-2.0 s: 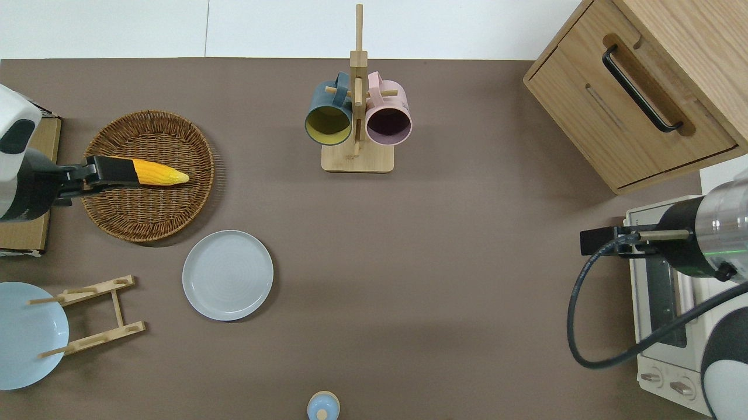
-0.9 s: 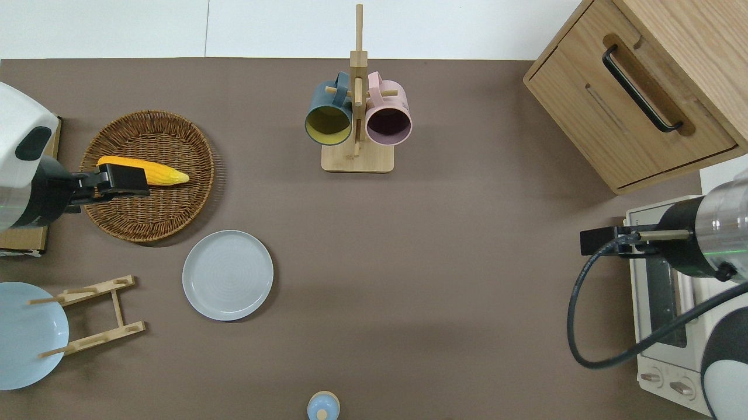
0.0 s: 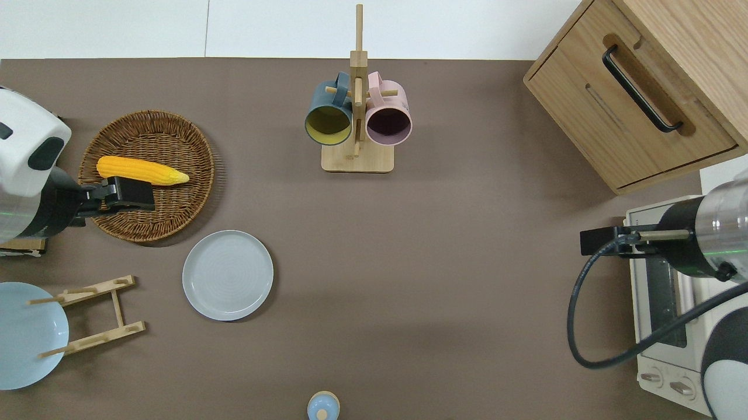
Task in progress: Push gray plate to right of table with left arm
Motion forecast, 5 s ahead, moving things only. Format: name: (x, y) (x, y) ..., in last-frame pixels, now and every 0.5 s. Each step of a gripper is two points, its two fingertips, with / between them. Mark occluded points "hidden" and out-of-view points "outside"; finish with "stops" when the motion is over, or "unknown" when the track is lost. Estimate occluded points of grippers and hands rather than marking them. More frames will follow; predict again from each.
gray plate: (228, 275) (228, 275) (228, 275) (228, 275) (228, 275) (228, 275) (228, 275) (228, 275) (227, 276) (235, 278) (254, 282)
robot's left gripper: (152, 209)/(88, 224) (171, 234)/(112, 247) (190, 265)/(138, 273) (185, 284)/(137, 289) (189, 292)/(145, 299) (197, 296)/(156, 303) (203, 292)/(166, 299) (208, 289)/(173, 295) (197, 290)/(185, 292) (193, 289)/(189, 290) (200, 289)/(198, 289)

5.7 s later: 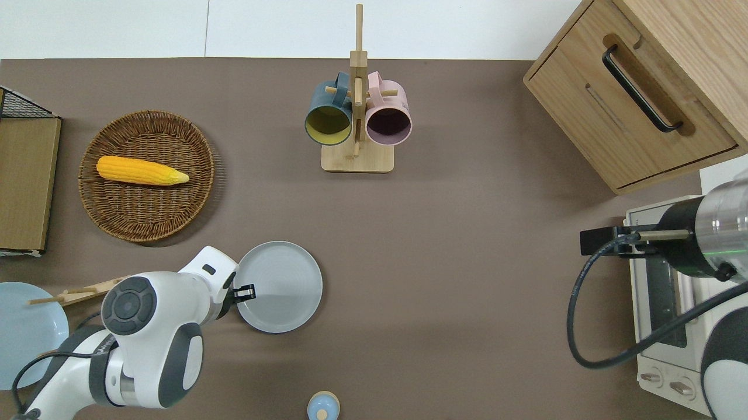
gray plate: (278, 287) (313, 296) (342, 307) (356, 312) (378, 312) (403, 306) (420, 299) stops
robot's left gripper: (239, 297)/(238, 297) (277, 309)/(275, 310) (304, 322)/(302, 322) (328, 330)/(326, 331) (356, 328)/(355, 329) (377, 321)/(376, 321) (388, 317)/(384, 319) (395, 314)/(383, 320) (407, 307)/(383, 322) (410, 304)/(374, 326) (361, 286)/(320, 306)

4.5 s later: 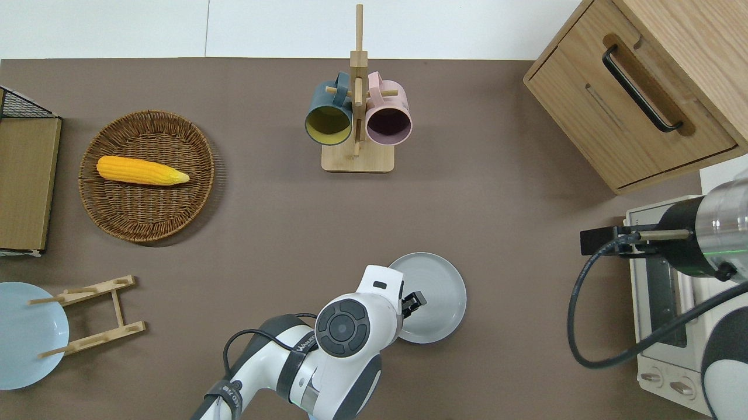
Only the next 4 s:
robot's left gripper: (409, 303)/(372, 326) (356, 284)/(315, 304) (287, 255)/(244, 276) (230, 236)/(184, 254) (186, 232)/(131, 243) (155, 229)/(94, 241) (140, 233)/(77, 239) stops

